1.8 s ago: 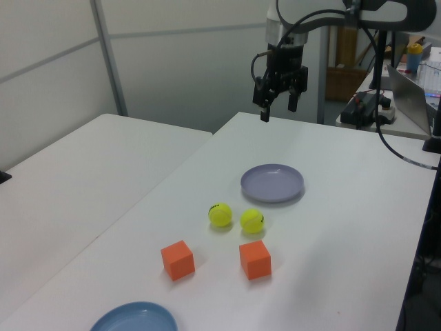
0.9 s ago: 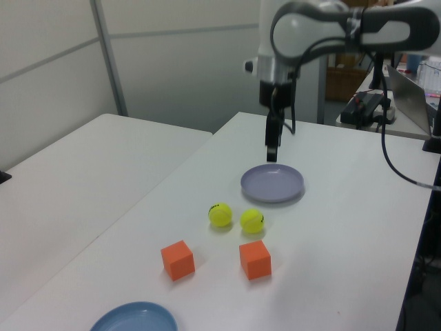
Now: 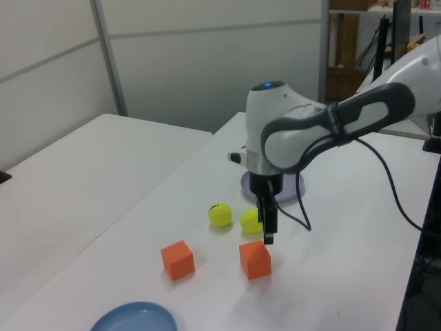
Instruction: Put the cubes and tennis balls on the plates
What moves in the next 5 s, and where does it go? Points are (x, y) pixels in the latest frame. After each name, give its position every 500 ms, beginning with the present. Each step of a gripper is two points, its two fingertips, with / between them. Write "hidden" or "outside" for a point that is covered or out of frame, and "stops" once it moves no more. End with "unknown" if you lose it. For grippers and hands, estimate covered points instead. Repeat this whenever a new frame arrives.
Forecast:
orange cube: (255, 259) (255, 259) (255, 259) (254, 260) (233, 232) (199, 223) (162, 263) (142, 300) (139, 317) (138, 327) (137, 330)
gripper: (263, 221)/(269, 243) (259, 237)/(266, 259) (257, 244)/(265, 267) (255, 254)/(261, 270) (241, 233)/(245, 247) (203, 208)/(195, 221) (171, 249)/(156, 267) (151, 295)/(133, 315) (149, 311)/outside (150, 322)/outside (142, 305)/(108, 328)

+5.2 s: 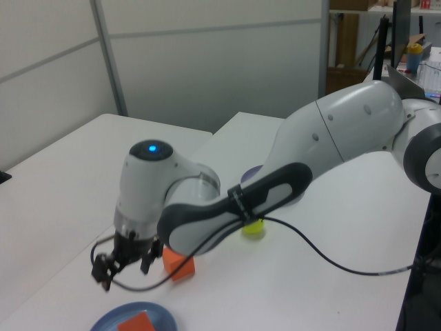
orange cube: (178, 260) (178, 260) (178, 260) (178, 260) (178, 260) (179, 261) (165, 252) (141, 268) (132, 296) (138, 309) (139, 310)
gripper: (141, 274)/(105, 290) (161, 231)/(126, 239) (181, 225)/(147, 233) (195, 239)/(164, 253) (196, 246)/(166, 262) (194, 249)/(165, 265) (180, 251)/(160, 261) (151, 254)/(128, 265) (141, 288)/(118, 303) (149, 303)/(127, 320) (152, 299)/(122, 323)

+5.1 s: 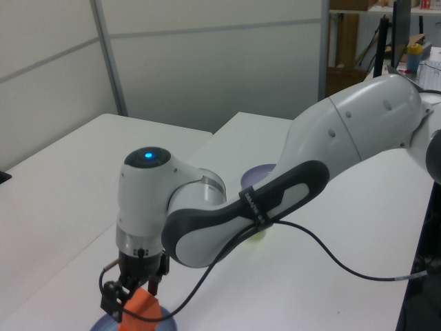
yellow tennis ball: hidden (252, 221) (252, 221) (252, 221) (252, 221) (252, 221) (252, 221) (251, 214) (255, 202) (261, 189) (260, 187)
gripper: (151, 296)/(118, 321) (165, 239)/(130, 260) (232, 192)/(207, 211) (260, 192)/(239, 207) (266, 196)/(245, 211) (265, 204)/(245, 219) (264, 214)/(244, 229) (256, 215)/(241, 224) (271, 176)/(254, 181) (270, 187)/(253, 193) (272, 174)/(249, 182)

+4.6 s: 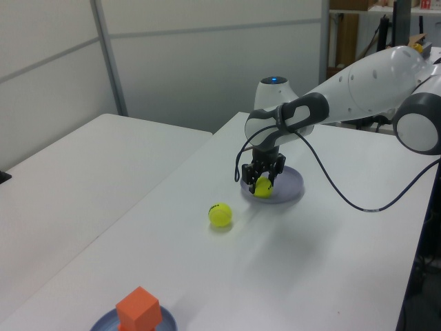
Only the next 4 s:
yellow tennis ball: (220, 214) (220, 214) (220, 214) (220, 214) (220, 214) (227, 193) (239, 173) (267, 164) (270, 175)
gripper: (270, 186)/(253, 192) (269, 171)/(246, 179) (239, 184)/(216, 192) (233, 199)/(210, 207) (236, 210)/(213, 219) (231, 212)/(215, 220) (248, 170)/(231, 175) (277, 166)/(260, 170) (283, 162)/(259, 168)

